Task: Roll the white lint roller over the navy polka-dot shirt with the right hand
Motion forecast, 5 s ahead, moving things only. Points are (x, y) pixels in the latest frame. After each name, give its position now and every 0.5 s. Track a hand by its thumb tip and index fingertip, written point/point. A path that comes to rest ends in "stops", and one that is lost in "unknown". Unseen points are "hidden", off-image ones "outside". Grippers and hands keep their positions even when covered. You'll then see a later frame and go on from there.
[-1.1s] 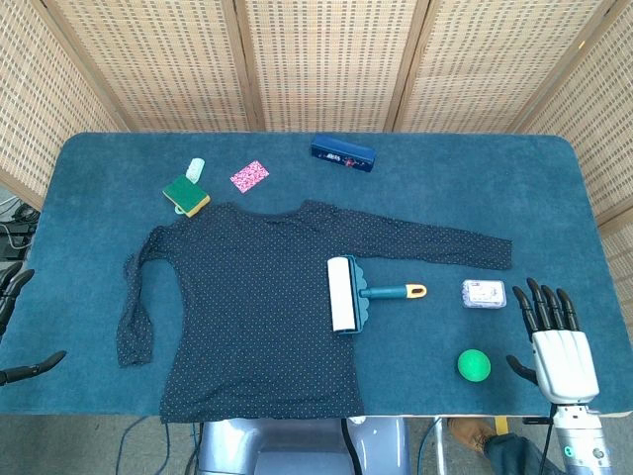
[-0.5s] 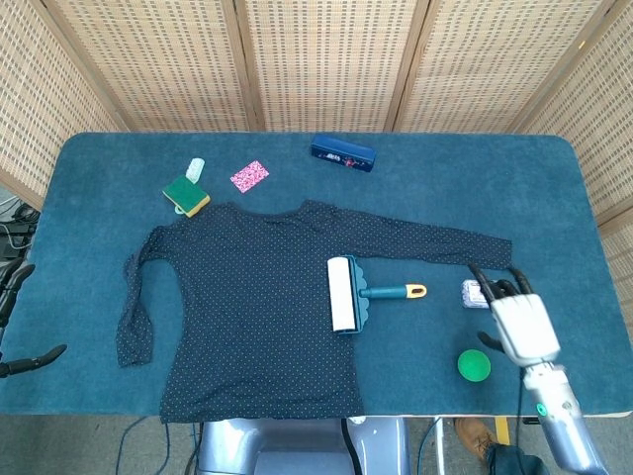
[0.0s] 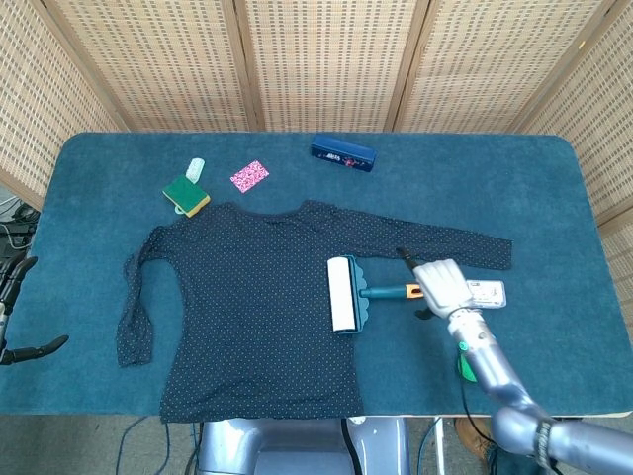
white lint roller with teal handle: (362, 294) (362, 294) (362, 294) (361, 288) (352, 271) (337, 261) (314, 276) (287, 303) (288, 309) (318, 282) (306, 297)
right robot hand: (415, 313)/(399, 249) (385, 310)/(371, 262) (377, 304)/(368, 272) (377, 295)/(370, 273) (368, 276)/(357, 258) (351, 257)/(335, 248) (332, 259)/(311, 265) (304, 286)/(283, 294) (307, 291)/(286, 299) (336, 266)/(315, 271) (324, 282)/(304, 286)

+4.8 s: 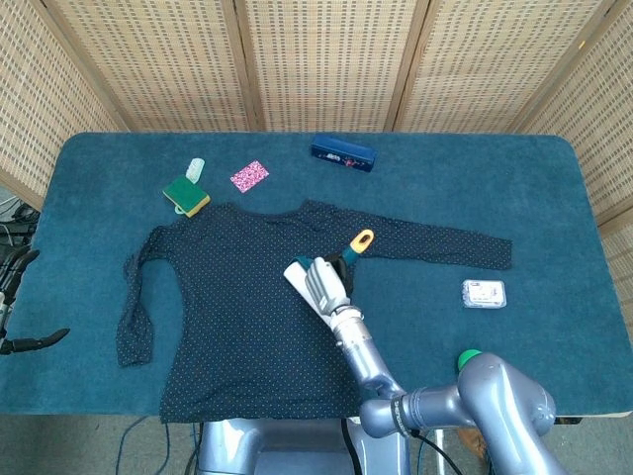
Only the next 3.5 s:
white lint roller with teal handle: (321, 281) (283, 320) (272, 335) (302, 306) (334, 279) (356, 267) (362, 266) (363, 266)
left robot hand: (69, 331)/(40, 251) (70, 330)/(41, 251) (71, 330)/(43, 252) (73, 330)/(45, 253) (71, 328)/(40, 251) (72, 328)/(41, 251) (77, 333)/(49, 255) (83, 342)/(59, 261)
right robot hand: (339, 266)/(318, 270) (302, 305)/(283, 310) (293, 321)/(274, 325) (322, 291)/(304, 296) (354, 265)/(335, 269) (377, 251)/(355, 247) (390, 265)/(375, 227) (454, 311)/(447, 250)

